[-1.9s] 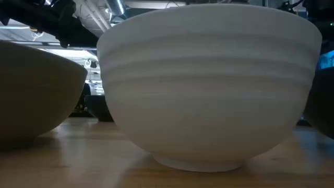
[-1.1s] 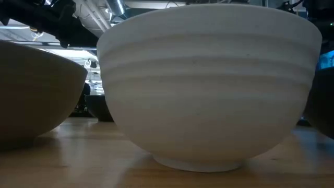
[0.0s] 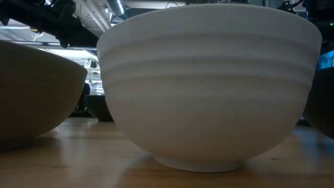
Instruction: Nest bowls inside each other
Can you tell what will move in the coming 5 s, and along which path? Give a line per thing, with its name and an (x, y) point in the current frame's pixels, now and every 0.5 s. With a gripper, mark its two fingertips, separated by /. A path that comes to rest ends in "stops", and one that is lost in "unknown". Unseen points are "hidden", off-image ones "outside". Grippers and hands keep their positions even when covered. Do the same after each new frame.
robot's right gripper: (239, 33)/(240, 38) (239, 33)/(241, 39) (239, 32)/(240, 38) (240, 38)/(240, 46) (252, 32)/(252, 42) (262, 32)/(263, 39) (264, 39)/(268, 45) (272, 64)/(281, 67) (276, 88)/(284, 90) (275, 88)/(285, 90) (281, 99)/(293, 100)

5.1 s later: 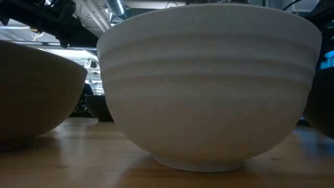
white ribbed bowl: hidden hidden hidden hidden (243, 0) (236, 3) (227, 8) (210, 18) (207, 63) stops
robot's right gripper: (280, 100)/(291, 102) (279, 99)/(282, 100) (279, 99)/(280, 99) (259, 75)/(259, 75) (237, 40)/(237, 41) (225, 27)/(225, 28) (203, 11)/(203, 12) (187, 43)/(187, 45) (173, 31)/(174, 35) (132, 2)/(133, 7) outside

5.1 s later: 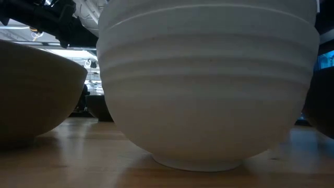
black bowl: (331, 104) (331, 104) (331, 104) (331, 104) (331, 104) (331, 104) (331, 104) (331, 104) (331, 97) (325, 58) hidden
robot's right gripper: outside (250, 3)/(250, 8) (272, 8)/(270, 22) outside/(262, 9) (299, 30)/(293, 48) outside/(324, 77) outside/(331, 81) outside/(333, 83) outside (316, 84)/(316, 85) (246, 23)/(246, 24)

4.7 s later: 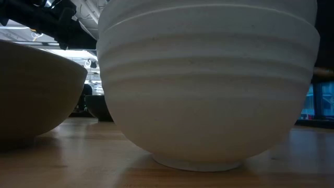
white ribbed bowl: (208, 88) (208, 88) (210, 87) (216, 89) (217, 94) stops
white ribbed bowl: (207, 63) (207, 63) (210, 63) (216, 68) (217, 73) stops
black bowl: (321, 34) hidden hidden hidden (217, 53) stops
robot's left gripper: (96, 47)/(97, 45) (96, 48)/(97, 45) (95, 49)/(97, 47) (92, 55)/(94, 52) stops
robot's right gripper: (282, 55)/(282, 56) (226, 20)/(226, 20) (191, 46)/(191, 46) (187, 61)/(187, 62) (183, 45)/(182, 56) (166, 30)/(167, 37) (171, 48)/(172, 52) (185, 81)/(184, 85) (186, 94)/(184, 96) (184, 96)/(183, 97) (186, 90)/(186, 90)

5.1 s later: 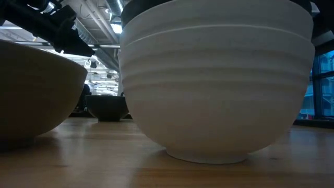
white ribbed bowl: (217, 73) (217, 73) (217, 73) (217, 73) (217, 73) (216, 76) (216, 80) stops
robot's left gripper: (91, 55)/(94, 54) (91, 55)/(93, 54) (91, 55)/(94, 54) (91, 56)/(94, 53) (87, 63)/(90, 60) (85, 65)/(88, 63) stops
robot's right gripper: (186, 84)/(186, 84) (168, 34)/(168, 34) outside outside outside outside outside outside outside outside outside

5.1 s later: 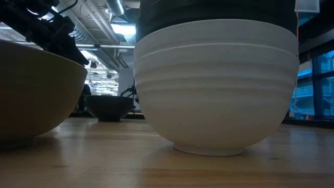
white ribbed bowl: (216, 100) (209, 99) (202, 99) (200, 101) stops
white ribbed bowl: (216, 80) (209, 81) (202, 82) (200, 85) stops
black bowl: (217, 58) (209, 59) (202, 60) (200, 64) stops
black bowl: (217, 36) (210, 37) (203, 39) (201, 43) stops
robot's left gripper: (84, 66)/(87, 64) (84, 66)/(87, 64) (84, 67)/(87, 64) (84, 66)/(87, 64) (84, 66)/(87, 64) (84, 66)/(87, 63) (90, 57)/(93, 54) (96, 49)/(98, 44) (103, 54)/(104, 51) (104, 74)/(106, 72) (105, 82)/(104, 82)
robot's right gripper: outside/(169, 7) outside/(163, 9) outside outside (215, 8)/(217, 10) (205, 28)/(208, 32) (224, 28)/(224, 28) (240, 31)/(241, 32) stops

